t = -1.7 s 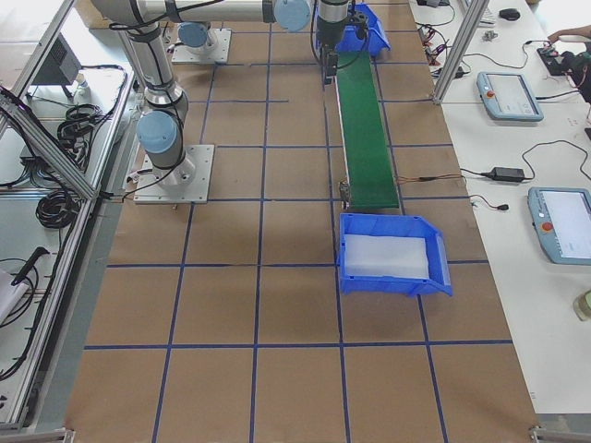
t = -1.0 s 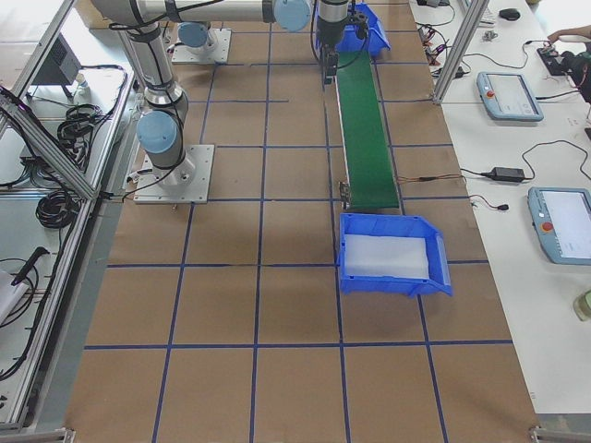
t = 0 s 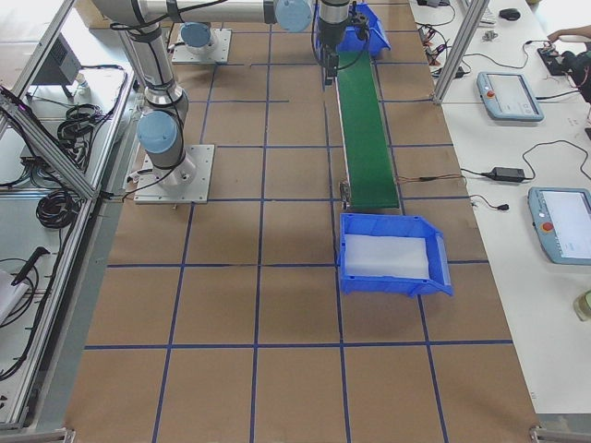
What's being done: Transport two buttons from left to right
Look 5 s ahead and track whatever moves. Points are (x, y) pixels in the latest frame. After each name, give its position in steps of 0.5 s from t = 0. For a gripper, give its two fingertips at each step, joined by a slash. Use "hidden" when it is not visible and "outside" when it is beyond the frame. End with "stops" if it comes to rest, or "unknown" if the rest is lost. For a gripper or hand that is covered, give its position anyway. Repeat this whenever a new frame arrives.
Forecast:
robot's left gripper: outside outside/(358, 4) (360, 11)/(362, 21) (358, 23)/(360, 31) (356, 28)/(359, 37) (355, 32)/(357, 40) (357, 31)/(358, 36) (353, 12)/(354, 16) (349, 1)/(351, 6) (351, 24)/(353, 29) (357, 51)/(359, 57)

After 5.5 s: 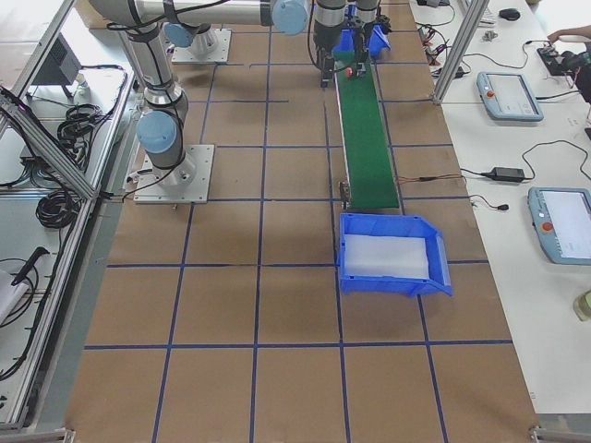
red push button: (355, 71) (355, 73) (356, 75) (356, 77) (356, 80) (356, 82) (357, 84) (357, 86) (358, 88) stops
robot's left gripper: (356, 61)/(359, 67) (358, 45)/(364, 56) (359, 5)/(364, 15) outside/(357, 2) outside/(353, 3) outside/(345, 5) outside/(339, 5) (352, 5)/(335, 9) (347, 13)/(329, 15) (344, 20)/(327, 22) (345, 26)/(327, 27)
robot's right gripper: (320, 68)/(324, 86) (319, 68)/(324, 86) (319, 68)/(323, 86) (319, 68)/(323, 86) (319, 68)/(323, 86) (319, 68)/(323, 86) (319, 69)/(323, 86) (319, 69)/(323, 86) (319, 68)/(323, 86) (321, 68)/(324, 87) (341, 75)/(343, 94)

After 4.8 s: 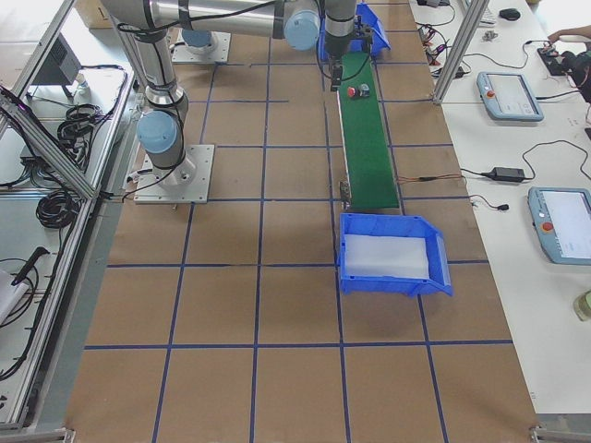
red push button: (358, 91) (358, 93) (358, 95) (359, 97) (359, 100) (359, 102) (359, 104) (360, 106) (360, 108) stops
robot's left gripper: (344, 24)/(326, 26) (347, 28)/(328, 29) (348, 28)/(330, 30) (350, 29)/(331, 31) (350, 30)/(332, 32) (350, 32)/(331, 33) (349, 34)/(331, 35) (349, 34)/(331, 35) (347, 36)/(334, 37) (346, 36)/(339, 37) (349, 30)/(342, 31)
robot's right gripper: (332, 71)/(334, 90) (357, 79)/(361, 97) (372, 85)/(377, 103) (368, 83)/(374, 100) (369, 86)/(375, 102) (370, 89)/(375, 104) (371, 96)/(373, 103) (374, 100)/(374, 100) (374, 99)/(376, 104) (366, 93)/(372, 109) (360, 97)/(367, 112)

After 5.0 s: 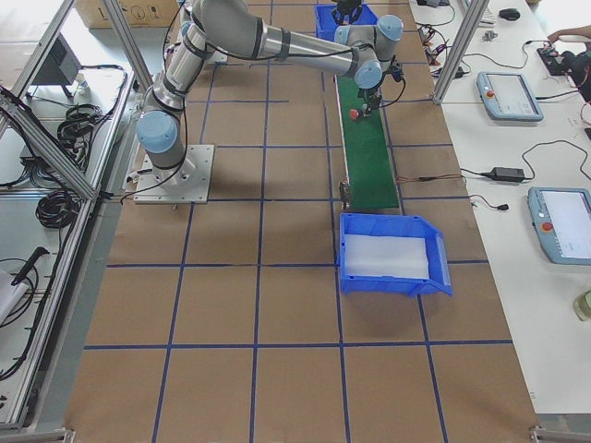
red push button: (360, 113) (361, 115) (361, 116) (361, 118) (362, 120) (362, 122) (363, 124) (365, 129) (367, 135) (370, 141) (373, 160)
yellow push button: hidden hidden hidden hidden (342, 22) (342, 28) (342, 38) (343, 45) (346, 50) (348, 55) (350, 59)
robot's left gripper: (348, 31)/(342, 32) (348, 17)/(342, 18) (346, 4)/(340, 6) (345, 3)/(340, 7) (348, 13)/(345, 17) (349, 30)/(347, 34) (347, 38)/(345, 42) (351, 43)/(350, 47) (354, 42)/(353, 46) (355, 45)/(354, 49) (356, 43)/(353, 51)
robot's right gripper: (360, 97)/(367, 112) (363, 103)/(367, 110) (372, 109)/(372, 109) (368, 107)/(372, 114) (364, 102)/(373, 118) (365, 105)/(374, 121) (365, 109)/(374, 124) (366, 114)/(373, 125) (371, 118)/(376, 126) (379, 125)/(383, 133) (378, 151)/(382, 161)

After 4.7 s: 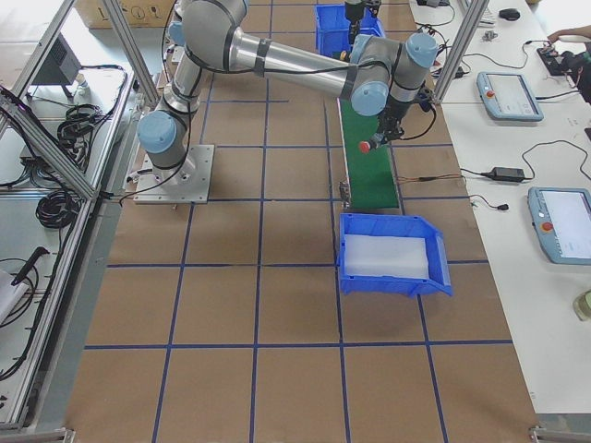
red push button: (371, 143) (374, 171) (377, 199) (385, 223) (383, 236) (377, 244) (370, 252) (369, 254) stops
yellow push button: (349, 57) (350, 60) (351, 62) (351, 64) (351, 66) (351, 68) (352, 70) (352, 72) (353, 74) stops
robot's left gripper: (355, 46)/(354, 50) (356, 38)/(352, 49) (351, 14)/(347, 25) outside outside outside outside stops
robot's right gripper: (379, 133)/(384, 142) (378, 164)/(382, 175) (386, 190)/(390, 202) (398, 212)/(402, 224) (393, 228)/(397, 240) (383, 237)/(387, 249) (379, 241)/(382, 253) (376, 244)/(380, 256) (375, 242)/(379, 257) (378, 238)/(383, 254) (392, 200)/(401, 220)

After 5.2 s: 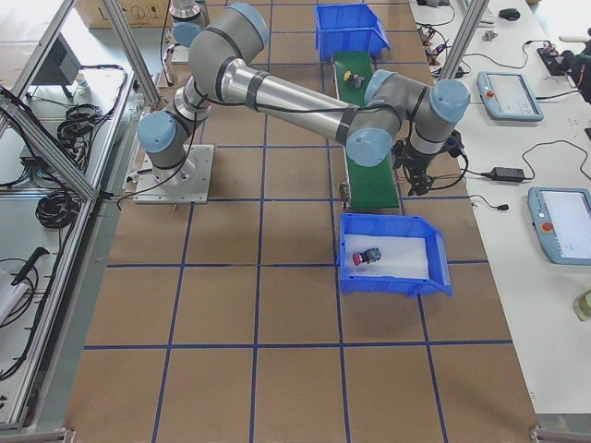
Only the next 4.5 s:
yellow push button: (354, 78) hidden hidden hidden (356, 88) (356, 90) (356, 92) (357, 94) stops
robot's right gripper: (397, 170)/(410, 193) (385, 141)/(400, 164) (380, 115)/(389, 137) (375, 99)/(376, 120) (379, 89)/(372, 108) (381, 89)/(373, 105) (381, 92)/(374, 106) (379, 94)/(372, 108) (375, 99)/(369, 113) (372, 99)/(366, 113)

